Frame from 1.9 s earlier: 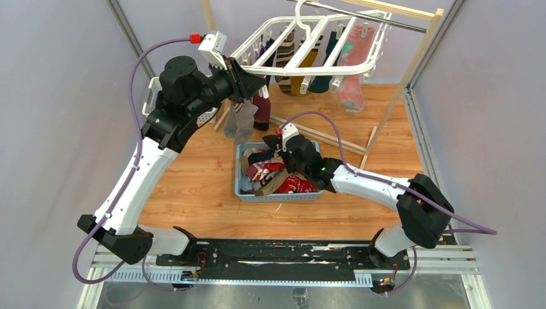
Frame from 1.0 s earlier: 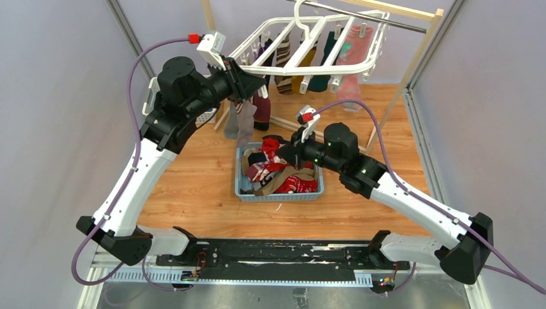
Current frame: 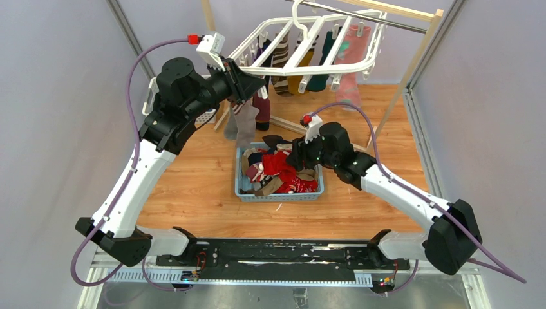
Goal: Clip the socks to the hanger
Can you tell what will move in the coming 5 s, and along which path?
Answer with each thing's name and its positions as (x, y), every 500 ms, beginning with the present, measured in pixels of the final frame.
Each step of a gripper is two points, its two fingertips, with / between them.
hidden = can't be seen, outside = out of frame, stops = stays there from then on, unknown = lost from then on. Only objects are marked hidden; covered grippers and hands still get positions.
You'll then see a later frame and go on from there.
red sock with white trim: (276, 165) (275, 165) (275, 165) (275, 165) (275, 163) (278, 157) (275, 137) (268, 128) stops
robot's right gripper: (286, 159)/(296, 153) (262, 177)/(268, 164) (263, 175)/(269, 163) (266, 171)/(270, 162) (269, 160)/(269, 159) (275, 142)/(276, 141) (277, 120)/(277, 119) (270, 112)/(270, 111) (264, 111)/(264, 110) (259, 110)/(259, 109) (265, 112)/(266, 111)

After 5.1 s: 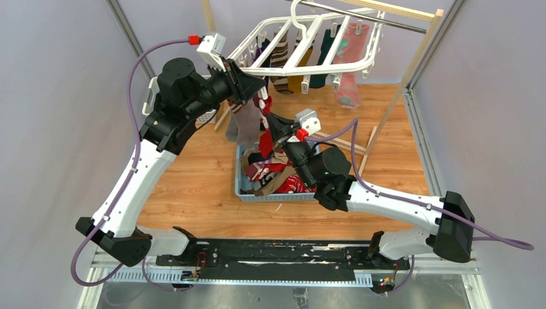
red sock with white trim: (265, 127) (265, 124) (263, 123) (265, 122) (270, 119) (272, 114) (273, 109) (274, 109) (281, 108) (275, 107) (264, 102)
robot's left gripper: (262, 80)/(265, 81) (262, 80)/(265, 81) (262, 80)/(265, 80) (256, 80)/(270, 83) (254, 83)/(268, 86) (251, 84)/(266, 89) (250, 84)/(265, 89) (250, 84)/(265, 89) (250, 84)/(265, 89) (247, 86)/(263, 91) (248, 92)/(267, 101)
robot's right gripper: (266, 112)/(266, 111) (264, 106)/(264, 106) (261, 101)/(262, 101) (262, 101)/(262, 100) (261, 109)/(274, 101) (316, 104)/(334, 97) (307, 95)/(321, 89) (299, 87)/(311, 82) (310, 79)/(314, 78) (305, 85)/(309, 84) (281, 93)/(284, 91)

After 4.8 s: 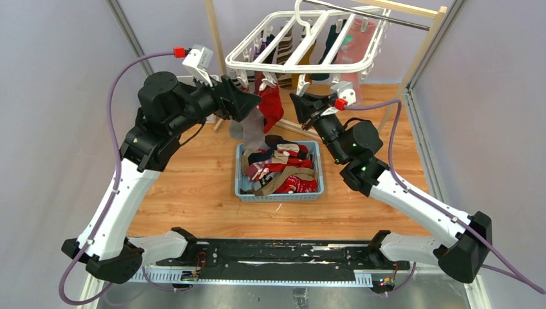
red sock with white trim: (270, 103) (255, 99) (271, 107) (280, 107) (277, 105) (272, 104) (277, 106) (273, 107) (276, 107) (262, 101) (257, 101)
robot's left gripper: (242, 90)/(262, 96) (263, 83)/(279, 92) (267, 81)/(282, 88) (263, 81)/(280, 90) (259, 78)/(277, 88) (259, 78)/(277, 88) (258, 78)/(276, 88) (258, 78)/(276, 88) (255, 79)/(275, 89) (254, 84)/(273, 95) (269, 76)/(288, 86)
robot's right gripper: (291, 93)/(294, 91) (270, 95)/(271, 94) (275, 106)/(281, 102) (301, 98)/(315, 92) (304, 93)/(317, 87) (296, 87)/(307, 82) (297, 81)/(304, 78) (299, 79)/(307, 76) (301, 79)/(305, 77) (282, 81)/(286, 80) (270, 84)/(274, 81)

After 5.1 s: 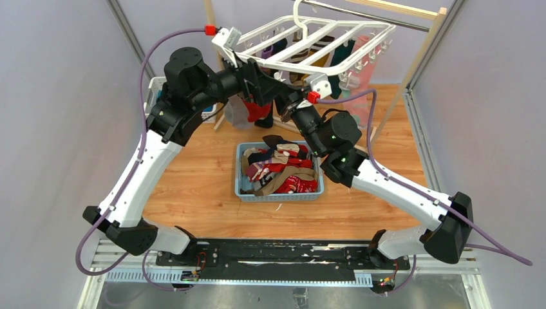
red sock with white trim: (257, 102) (254, 100) (253, 98) (254, 97) (249, 96) (252, 98) (253, 98) (251, 98) (246, 97) stops
navy sock with red and cream cuff: (259, 158) (259, 158) (259, 158) (259, 158) (259, 158) (262, 157) (263, 157) (264, 158) (270, 159) (274, 162) (282, 168)
robot's left gripper: (269, 74)/(287, 84) (276, 73)/(290, 81) (282, 74)/(286, 76) (276, 72)/(278, 73) (265, 73)/(267, 74) stops
robot's right gripper: (270, 84)/(273, 82) (268, 84)/(272, 82) (264, 88)/(273, 84) (284, 111)/(300, 102) (278, 159)/(293, 149) (276, 143)/(288, 137) (273, 142)/(276, 140) (278, 138)/(278, 137) (278, 145)/(278, 145) (280, 155)/(281, 154) (292, 171)/(305, 160)

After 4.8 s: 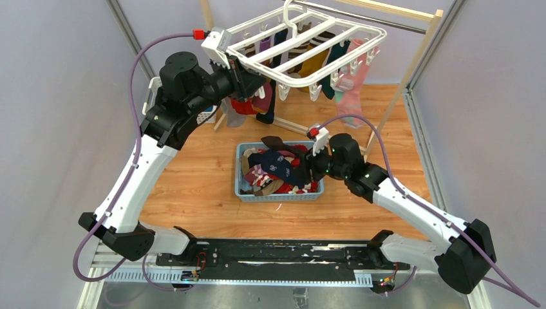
navy sock with red and cream cuff: (282, 168) hidden hidden hidden (273, 158) (276, 154) (283, 154) (304, 168) (309, 174) stops
purple-striped tan sock: (264, 172) hidden hidden hidden (264, 171) (265, 170) (267, 168) (273, 163) stops
robot's right gripper: (292, 172)/(302, 164) (268, 186)/(276, 167) (263, 176)/(264, 166) (265, 152)/(265, 151) (272, 145)/(273, 145) (275, 140)/(276, 140) (273, 139)/(273, 139) (302, 138)/(319, 132) (301, 162)/(310, 141) (326, 199)/(325, 177) (320, 203)/(316, 185)

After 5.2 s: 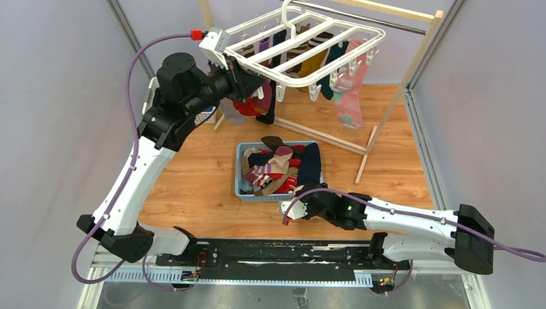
navy sock with red and cream cuff: (309, 173) (307, 172) (300, 166) (286, 154) (278, 143) (267, 135) (259, 133) stops
robot's right gripper: (315, 194)/(313, 185) (309, 190)/(309, 188) (298, 177)/(298, 176) (286, 149)/(286, 148) (276, 129)/(277, 129) (265, 120)/(265, 120) (256, 113)/(257, 113) stops

